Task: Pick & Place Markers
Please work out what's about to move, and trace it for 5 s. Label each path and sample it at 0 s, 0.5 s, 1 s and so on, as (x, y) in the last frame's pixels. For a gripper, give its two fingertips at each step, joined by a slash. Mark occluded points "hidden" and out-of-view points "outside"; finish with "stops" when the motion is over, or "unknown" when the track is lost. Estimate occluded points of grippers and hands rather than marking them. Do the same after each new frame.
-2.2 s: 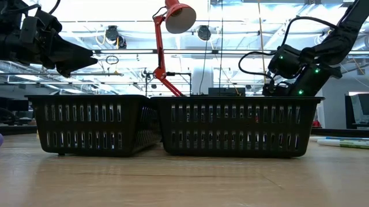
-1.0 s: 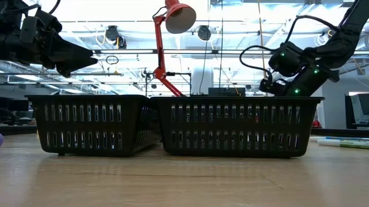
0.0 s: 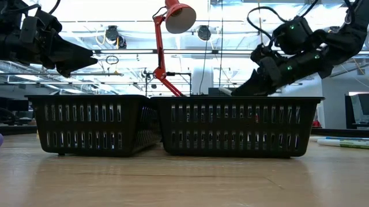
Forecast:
pink marker: (234, 96) (224, 76) hidden hidden hidden hidden hidden hidden hidden hidden hidden
robot's right gripper: (233, 89)/(233, 90) (223, 71)/(223, 72) (215, 76)/(215, 77) (206, 108)/(206, 108) (206, 108)/(206, 108) (206, 108)/(206, 108) (206, 105)/(206, 106) (235, 87)/(238, 86) (262, 109)/(267, 107) (265, 122)/(270, 120) (264, 130)/(267, 129)

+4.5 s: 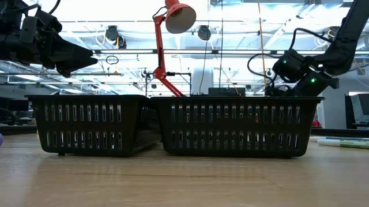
white marker with dark cap: hidden hidden hidden hidden hidden hidden hidden (248, 93) (232, 84) hidden hidden
robot's right gripper: (265, 122)/(270, 120) (264, 130)/(267, 129) (268, 133)/(269, 133) (268, 133)/(269, 133) (268, 133)/(269, 133) (268, 133)/(269, 133) (253, 119)/(254, 119) (240, 89)/(240, 90) (222, 74)/(221, 75) (208, 93)/(207, 94) (206, 108)/(206, 108)

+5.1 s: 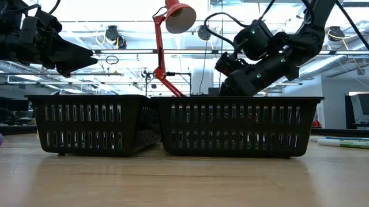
robot's right gripper: (207, 110)/(207, 110) (207, 110)/(207, 110) (207, 110)/(207, 110) (207, 110)/(207, 110) (207, 110)/(207, 110) (240, 66)/(237, 69) (349, 104)/(344, 104) outside outside outside (319, 111)/(320, 111)

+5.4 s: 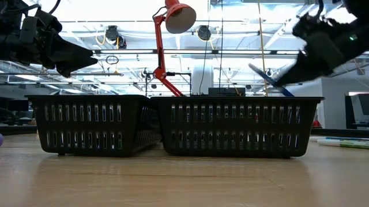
dark blue marker: (279, 87) (249, 59) (229, 70) (215, 79) (202, 53) (201, 57) (216, 92) (237, 116) (236, 144) stops
robot's right gripper: (272, 77)/(272, 77) (251, 48)/(251, 49) (223, 91)/(222, 91) (217, 75)/(217, 76) (200, 42)/(200, 43) (203, 75)/(203, 76) (222, 99)/(222, 99) (235, 110)/(237, 112) (241, 67)/(243, 75) (332, 111)/(334, 111) outside

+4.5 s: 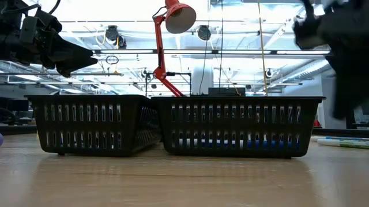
light green marker: (357, 144) (357, 144) (357, 144) (358, 144) (360, 144) (361, 144) (352, 138) (331, 123) (310, 108) (285, 81) (259, 40)
robot's right gripper: (340, 117)/(342, 116) (366, 145)/outside (322, 126)/(324, 127) (332, 123)/(333, 123) (350, 139)/(351, 138) (348, 145)/(350, 145) (340, 144)/(341, 144) (301, 127)/(301, 127) (278, 93)/(278, 93) (259, 68)/(259, 69) (240, 22)/(240, 23)

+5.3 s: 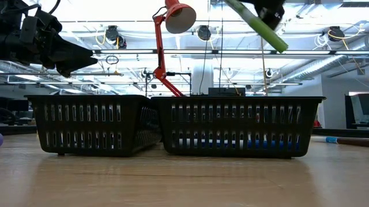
light green marker: (242, 11) (229, 88) (226, 127) (229, 139) stops
robot's right gripper: outside (196, 48)/(196, 49) (203, 75)/(203, 75) (180, 48)/(180, 49) outside/(197, 3) (343, 85)/(344, 84) outside outside outside outside outside

